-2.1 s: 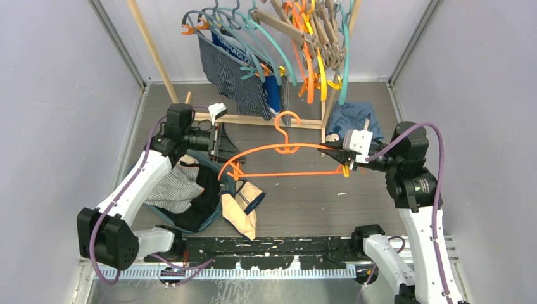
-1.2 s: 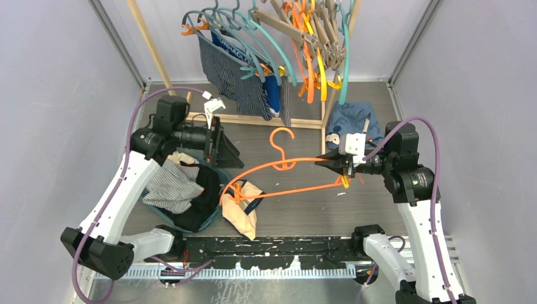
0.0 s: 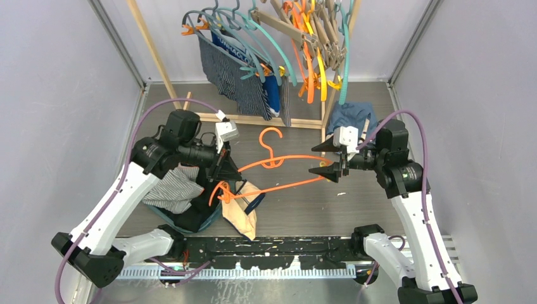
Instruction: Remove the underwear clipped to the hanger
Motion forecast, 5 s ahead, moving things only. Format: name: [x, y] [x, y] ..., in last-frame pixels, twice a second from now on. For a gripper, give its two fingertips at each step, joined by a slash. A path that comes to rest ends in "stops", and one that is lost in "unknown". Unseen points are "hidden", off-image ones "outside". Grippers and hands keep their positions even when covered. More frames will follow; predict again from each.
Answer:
orange clip hanger: [271, 170] [236, 160] [186, 137] [165, 85] [159, 50] [159, 41] [159, 37] [160, 35] [163, 37] [166, 41] [166, 43]
robot's left gripper: [241, 175]/[241, 176] [208, 169]/[209, 170] [166, 145]/[168, 146] [147, 103]/[149, 104] [135, 69]/[137, 70] [146, 56]/[149, 56] [150, 49]/[153, 50] [147, 48]/[150, 48] [150, 54]/[161, 57] [134, 71]/[167, 78] [133, 97]/[167, 108]
robot's right gripper: [309, 170]/[311, 149] [310, 167]/[316, 142] [310, 170]/[320, 148] [311, 174]/[322, 154] stops

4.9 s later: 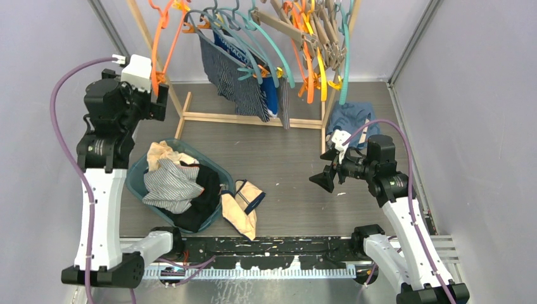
beige underwear with navy trim: [242, 207] [242, 207] [242, 207] [242, 208] [242, 211] [248, 206] [250, 180] [204, 149] [186, 168] [185, 177] [183, 178]
robot's left gripper: [127, 89]/[162, 97] [173, 137]/[197, 154] [218, 168]/[227, 192] [245, 197]/[239, 222] [244, 212]/[240, 223] [249, 207]/[248, 208] [237, 153]/[237, 155] [172, 136]/[173, 137] [172, 149]/[172, 151] [180, 173]/[182, 177] [180, 153]/[193, 177]

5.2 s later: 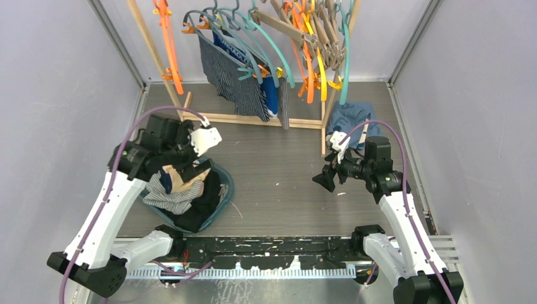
blue-grey clip hanger: [225, 41] [225, 41] [225, 41] [224, 41] [213, 41] [200, 40] [196, 40] [197, 42] [194, 40] stops
navy striped underwear: [235, 77] [235, 77] [235, 77] [235, 77] [227, 75] [212, 76] [205, 78] [213, 74] [205, 75] [206, 68] [207, 70]
blue underwear: [254, 71] [254, 71] [254, 71] [254, 71] [244, 68] [242, 69] stops
grey underwear: [277, 84] [277, 84] [277, 84] [277, 84] [261, 80] [255, 82] [253, 81] [253, 81] stops
robot's left gripper: [186, 144]/[200, 170] [205, 99]/[225, 126] [228, 53]/[257, 68] [227, 42]/[257, 50] [214, 49]/[243, 55] [196, 47]/[217, 49] [197, 46]/[216, 48] [188, 45]/[206, 47] [190, 43]/[205, 45] [185, 45]/[196, 47] [185, 46]/[191, 46]

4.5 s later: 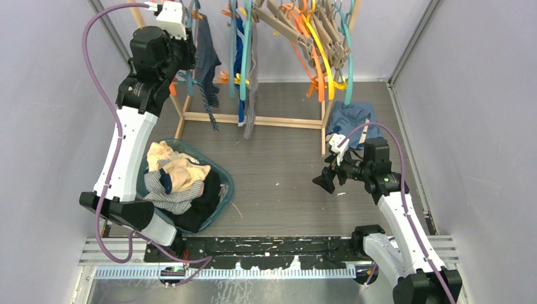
orange clip hanger: [166, 45] [164, 45] [163, 44] [163, 44] [162, 41] [161, 39] [159, 37] [155, 35] [147, 40] stops
blue-grey clip hanger: [190, 42] [192, 44] [196, 43] [196, 42] [193, 42] [189, 44] [186, 42] [184, 39] [192, 51] [187, 88] [167, 103]
navy striped underwear: [206, 67] [207, 70] [212, 67] [213, 64] [211, 64] [209, 66] [206, 61] [203, 57] [204, 78] [201, 120] [170, 149]
robot's left gripper: [184, 45]/[194, 47] [186, 46]/[191, 46] [190, 48]/[194, 48] [192, 45]/[195, 46] [188, 40]/[191, 41] [183, 42]/[187, 42] [180, 46]/[183, 46] [177, 38]/[181, 38] [181, 62]/[185, 62] [181, 94]/[184, 95] [153, 112]/[157, 114]

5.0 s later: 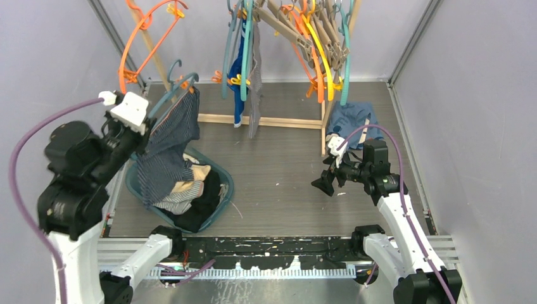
blue-grey clip hanger: [165, 104] [204, 148] [239, 141] [261, 142] [273, 154] [280, 157] [281, 159] [277, 162] [275, 163] stops
navy striped underwear: [167, 151] [190, 184] [228, 189] [253, 183] [265, 188] [270, 181] [271, 183] [269, 181] stops
robot's left gripper: [152, 114]/[156, 116] [179, 158]/[182, 162] [211, 147]/[212, 150] [231, 131]/[230, 134] [245, 147]/[244, 151] [255, 146]/[254, 150] [254, 149]/[252, 152] [250, 152]/[249, 156] [248, 153]/[247, 157] stops
robot's right gripper: [312, 182]/[323, 162] [311, 183]/[321, 161] [311, 159]/[322, 138] [326, 128]/[349, 113] [322, 135]/[343, 121] [315, 162]/[329, 149] [316, 165]/[329, 155] [316, 174]/[323, 165] stops

